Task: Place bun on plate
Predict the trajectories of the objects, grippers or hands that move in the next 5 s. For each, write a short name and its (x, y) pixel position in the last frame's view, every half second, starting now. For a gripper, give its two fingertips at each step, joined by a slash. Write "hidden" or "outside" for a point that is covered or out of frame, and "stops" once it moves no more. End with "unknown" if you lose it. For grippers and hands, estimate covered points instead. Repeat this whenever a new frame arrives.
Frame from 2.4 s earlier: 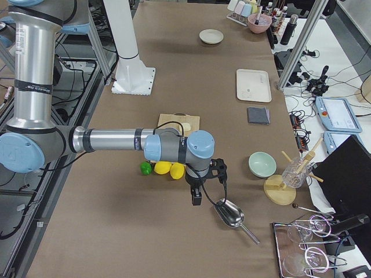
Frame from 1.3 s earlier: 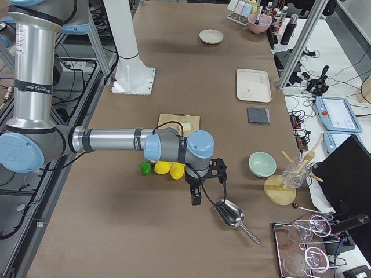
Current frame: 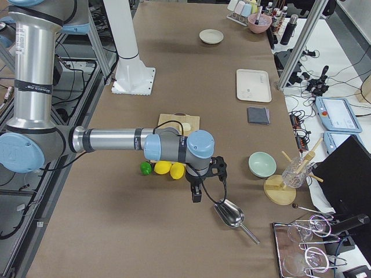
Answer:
round cream plate: (212, 37) (212, 37) (212, 37) (212, 37) (212, 37) (211, 37) (211, 37) (211, 38) (211, 42) (208, 53) (202, 67)
left gripper: (197, 202)/(197, 200) (197, 197)/(197, 195) (197, 195)/(197, 193) (197, 194)/(197, 192) (196, 193)/(196, 191) (196, 193)/(196, 191) (196, 193)/(196, 191) (199, 187)/(199, 184) (209, 168)/(209, 166) (207, 152)/(207, 150) (199, 138)/(199, 135)
right gripper: outside outside outside outside (213, 30)/(214, 28) (213, 31)/(213, 29) (212, 31)/(213, 29) (211, 32)/(212, 31) (211, 36)/(212, 34) (207, 45)/(208, 44) (201, 58)/(202, 56)

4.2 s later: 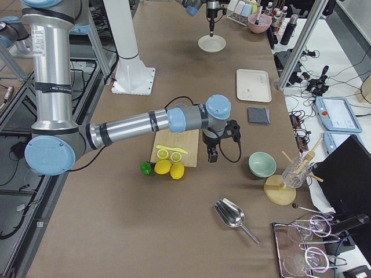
round cream plate: (212, 43) (206, 57) (200, 71) (198, 78) stops
small pale bun: (185, 127) (185, 127) (185, 127) (185, 127) (185, 127) (185, 127) (185, 126) (188, 113) (193, 92) (195, 81) (197, 79)
left gripper: (213, 162)/(213, 159) (204, 148)/(204, 145) (196, 133)/(196, 130) (191, 127)/(191, 124) (188, 129)/(189, 126) (186, 132)/(188, 127) (185, 130)/(187, 126) (188, 115)/(190, 112) (193, 93)/(194, 90) (195, 83)/(197, 80) (197, 81)/(198, 78)
right gripper: (211, 37)/(212, 35) (205, 49)/(206, 48) (199, 62)/(200, 60) (197, 68)/(197, 66) (197, 69)/(197, 67) (197, 69)/(197, 68) (198, 70)/(198, 68) (200, 60)/(200, 58) (202, 45)/(202, 42) (203, 37)/(203, 34) (204, 35)/(204, 32)

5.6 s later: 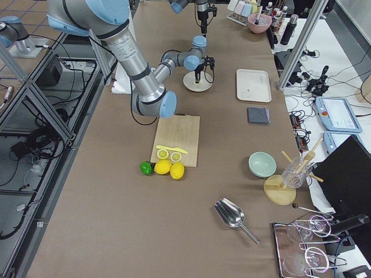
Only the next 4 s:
left gripper: (197, 83)/(198, 80) (202, 92)/(204, 88) (206, 100)/(209, 97) (208, 120)/(212, 117) (208, 152)/(212, 149) (207, 183)/(212, 181) (207, 202)/(212, 199) stops
right gripper: (204, 37)/(204, 34) (204, 32)/(204, 29) (203, 27)/(203, 24) (203, 24)/(203, 22) outside outside outside outside outside

